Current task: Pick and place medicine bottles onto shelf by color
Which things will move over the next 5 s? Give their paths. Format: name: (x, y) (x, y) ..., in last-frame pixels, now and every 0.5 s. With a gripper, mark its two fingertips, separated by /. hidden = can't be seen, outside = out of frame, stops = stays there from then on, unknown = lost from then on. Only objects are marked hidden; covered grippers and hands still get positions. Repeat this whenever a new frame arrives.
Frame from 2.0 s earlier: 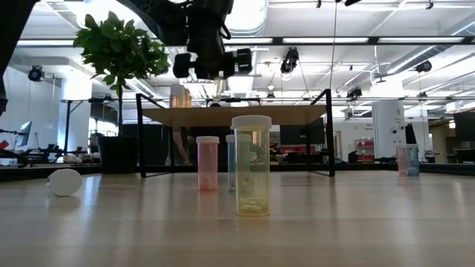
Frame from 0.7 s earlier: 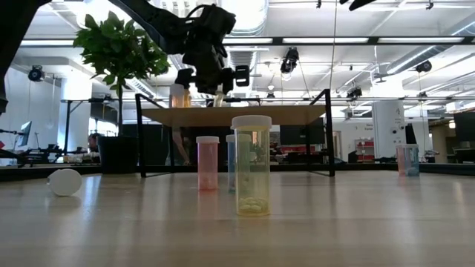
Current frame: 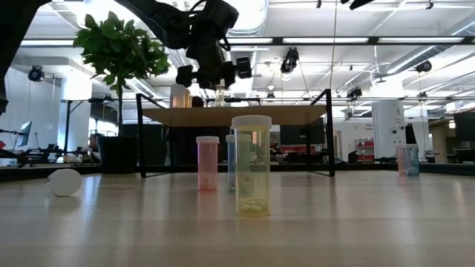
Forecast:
small yellow medicine bottle: (220, 96) (236, 95) (229, 103) (225, 106) (230, 62) hidden hidden hidden hidden hidden hidden
robot's left gripper: (217, 86)/(224, 85) (240, 87)/(246, 86) (235, 96)/(238, 95) (228, 104)/(231, 102) (229, 74)/(231, 71) outside outside outside outside outside outside
robot's right gripper: (343, 5)/(351, 11) (346, 5)/(353, 10) (355, 10)/(361, 15) (356, 9)/(363, 13) (353, 8)/(361, 14) outside outside outside outside outside outside

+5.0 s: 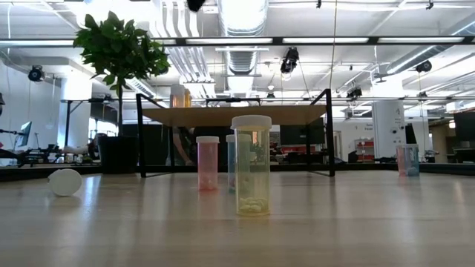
robot's left gripper: outside outside outside outside outside outside outside outside outside (235, 25)/(238, 5) (185, 10)/outside
robot's right gripper: outside outside outside outside outside outside outside outside outside outside (206, 54)/(210, 57)

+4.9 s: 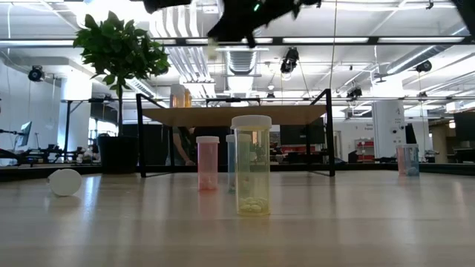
small yellow medicine bottle: (212, 47) (211, 68) (210, 89) (209, 106) stops
robot's left gripper: (193, 3)/outside (182, 42)/(190, 31) (180, 43)/(189, 36) (175, 40)/(187, 34) (178, 36)/(190, 31) (205, 7)/outside outside (204, 0)/outside (73, 58)/(80, 42) (47, 105)/(46, 90) outside
robot's right gripper: (212, 36)/(216, 40) (203, 87)/(207, 90) (204, 95)/(208, 98) (206, 95)/(213, 99) (227, 53)/(234, 58) outside outside outside outside/(261, 7) (240, 2)/(246, 13) (265, 12)/(272, 22)

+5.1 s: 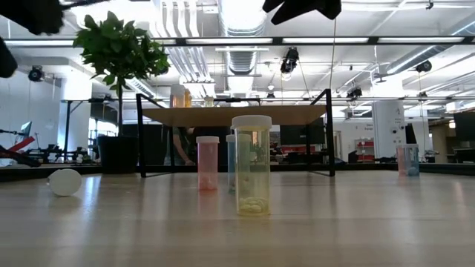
pink medicine bottle: hidden hidden hidden hidden hidden hidden hidden (121, 46) (161, 62) (212, 83) (210, 91)
robot's left gripper: outside outside outside outside outside outside outside (72, 44)/(63, 31) (185, 44)/(190, 38) (208, 78)/(211, 75) (203, 92)/(206, 90)
robot's right gripper: (265, 12)/(272, 23) (262, 11)/(268, 22) (261, 11)/(268, 21) (260, 12)/(267, 23) (260, 13)/(267, 23) (260, 15)/(267, 24) (265, 10)/(271, 20) (325, 1)/(329, 9) (359, 26)/(362, 30) (360, 30)/(365, 34) (357, 31)/(364, 35)

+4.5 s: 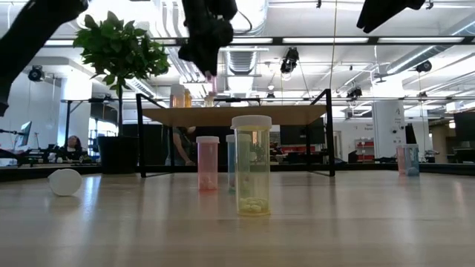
pink medicine bottle: (212, 83) (210, 91) (208, 100) stops
robot's left gripper: (208, 78)/(211, 75) (203, 92)/(206, 90) (201, 97)/(204, 96) (203, 97)/(206, 96) (203, 97)/(207, 95) (201, 87)/(207, 84) (181, 41)/(188, 34) (143, 29)/(144, 13) outside outside outside
robot's right gripper: (360, 30)/(365, 34) (357, 31)/(364, 35) (356, 33)/(362, 36) (356, 33)/(362, 36) (355, 33)/(362, 36) (355, 32)/(361, 35) (354, 32)/(361, 35) (353, 32)/(358, 35) (331, 20)/(336, 23) stops

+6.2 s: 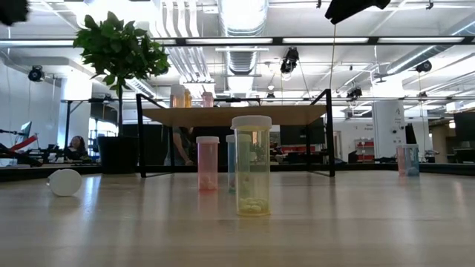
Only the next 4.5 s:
yellow medicine bottle: hidden (68, 68) (183, 54) (213, 82) (203, 94) (197, 99) (198, 99) stops
robot's left gripper: outside (65, 58)/(65, 50) (179, 48)/(180, 42) (206, 74)/(207, 71) (197, 85)/(199, 83) (192, 89)/(193, 86) (194, 90)/(196, 87) (197, 90)/(199, 87) stops
robot's right gripper: (327, 19)/(332, 24) (329, 19)/(335, 25) (335, 22)/(342, 29) (335, 23)/(342, 29) (340, 27)/(347, 33) stops

